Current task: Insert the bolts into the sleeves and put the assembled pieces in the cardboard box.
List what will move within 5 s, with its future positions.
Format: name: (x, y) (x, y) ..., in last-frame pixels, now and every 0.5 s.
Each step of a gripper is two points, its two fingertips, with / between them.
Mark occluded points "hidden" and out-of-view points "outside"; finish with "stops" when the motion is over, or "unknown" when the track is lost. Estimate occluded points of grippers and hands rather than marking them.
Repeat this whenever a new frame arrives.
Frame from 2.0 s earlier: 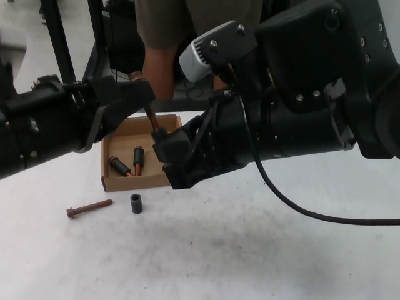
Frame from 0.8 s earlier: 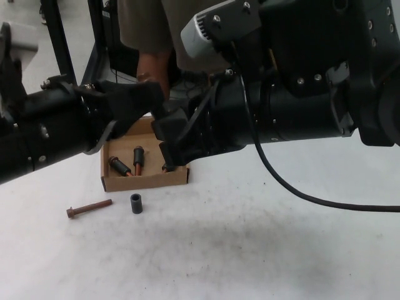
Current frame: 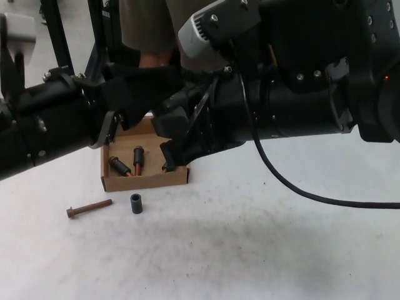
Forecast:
rusty bolt: hidden hidden hidden hidden (167, 144) (168, 156) (159, 158) (150, 161) (157, 160) stops
black sleeve: (162, 116) hidden hidden hidden (162, 135) (162, 148) (155, 153) (149, 158) (158, 158) stops
robot's left gripper: (155, 95)/(178, 84) (152, 109)/(178, 101) (150, 114)/(177, 108) (146, 93)/(175, 90) (125, 59)/(154, 57) (34, 117)/(71, 112) outside outside outside outside outside
robot's right gripper: (160, 125)/(172, 116) (158, 128)/(171, 119) (155, 129)/(167, 120) (160, 135)/(172, 126) (163, 145)/(175, 135) (164, 151)/(175, 144) (142, 140)/(152, 136) (144, 159)/(154, 156) (148, 155)/(168, 147) (156, 132)/(172, 124) (120, 171)/(133, 162)

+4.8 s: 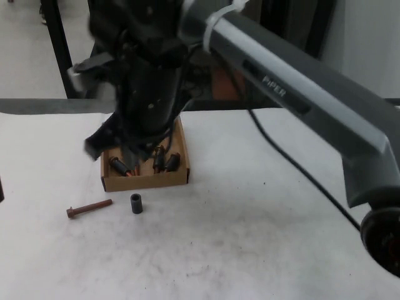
black sleeve: (136, 204) (136, 204) (136, 204) (136, 204) (136, 204) (136, 204) (136, 204) (141, 214) (145, 222) stops
robot's right gripper: (136, 157)/(148, 150) (143, 185)/(156, 173) (211, 231)/(224, 218) (127, 188)/(142, 179) (122, 187)/(135, 181) (124, 185)/(136, 181) (119, 182)/(131, 177) (124, 197)/(131, 195) (135, 207)/(141, 204) (160, 200)/(165, 198) (150, 204)/(167, 197)

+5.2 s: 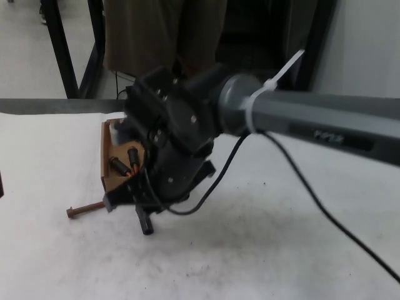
black sleeve: (146, 223) (146, 223) (147, 224) (153, 219) (162, 214) (170, 208) hidden (310, 251) (342, 269) (344, 272) (345, 272)
robot's left gripper: outside outside outside outside outside outside/(0, 183) (23, 172)/(67, 171) (68, 194)/(97, 168) (95, 229)/(102, 196) (89, 220)/(89, 189) (74, 219)/(74, 189)
robot's right gripper: (143, 214)/(159, 208) (137, 222)/(153, 217) (138, 222)/(153, 216) (142, 230)/(157, 223) (141, 222)/(153, 216) (164, 212)/(175, 204) (230, 217)/(241, 205) (328, 271)/(339, 256) (349, 283)/(360, 268) (353, 287)/(362, 270) (353, 287)/(362, 270)

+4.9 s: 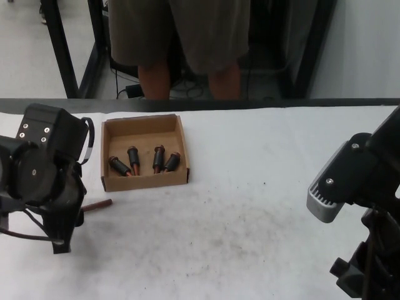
rusty bolt: (89, 209) (90, 208) (90, 207) (87, 202) (71, 182) (54, 163) (76, 123) (100, 101) (103, 103) (103, 101) (101, 99)
black sleeve: (344, 272) (345, 273) (347, 274) (345, 272) (331, 263) (317, 253) (208, 216) (125, 167) (123, 158) (118, 142) (116, 139)
robot's left gripper: (73, 217)/(72, 186) (82, 218)/(81, 190) (86, 218)/(84, 192) (90, 205)/(90, 199) (83, 203)/(85, 197) (49, 169)/(56, 166) (65, 95)/(72, 94) (94, 95)/(100, 94) (97, 97)/(103, 96) (97, 95)/(103, 94) (94, 94)/(100, 93)
robot's right gripper: (353, 287)/(362, 270) (353, 287)/(362, 270) (353, 287)/(362, 270) (357, 291)/(367, 274) (366, 289)/(375, 272) (341, 270)/(351, 253) (203, 227)/(213, 216) (126, 180)/(138, 175) (120, 166)/(131, 161) (113, 151)/(125, 146) (114, 146)/(127, 141)

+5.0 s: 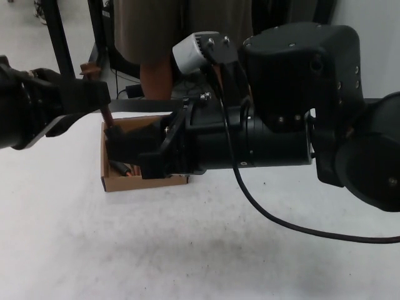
rusty bolt: (101, 99) (96, 91) (102, 100) (107, 109) (113, 118) (123, 119) (134, 121) (123, 130) (138, 141) (148, 157) (148, 160)
black sleeve: (116, 139) (112, 127) (111, 120) (109, 113) (107, 106) (118, 108) (128, 111) (119, 122) (135, 136) (147, 152) (148, 156)
robot's left gripper: (94, 94)/(100, 93) (92, 89)/(98, 88) (91, 85)/(98, 83) (92, 98)/(98, 96) (94, 84)/(125, 78) (79, 68)/(114, 61) outside outside outside outside outside
robot's right gripper: (114, 146)/(127, 141) (112, 134)/(124, 129) (106, 125)/(119, 120) (104, 125)/(116, 119) (102, 111)/(114, 105) (108, 129)/(120, 123) (129, 122)/(140, 119) (114, 128)/(124, 126) (140, 142)/(150, 139) (142, 154)/(160, 147) (158, 133)/(178, 125)

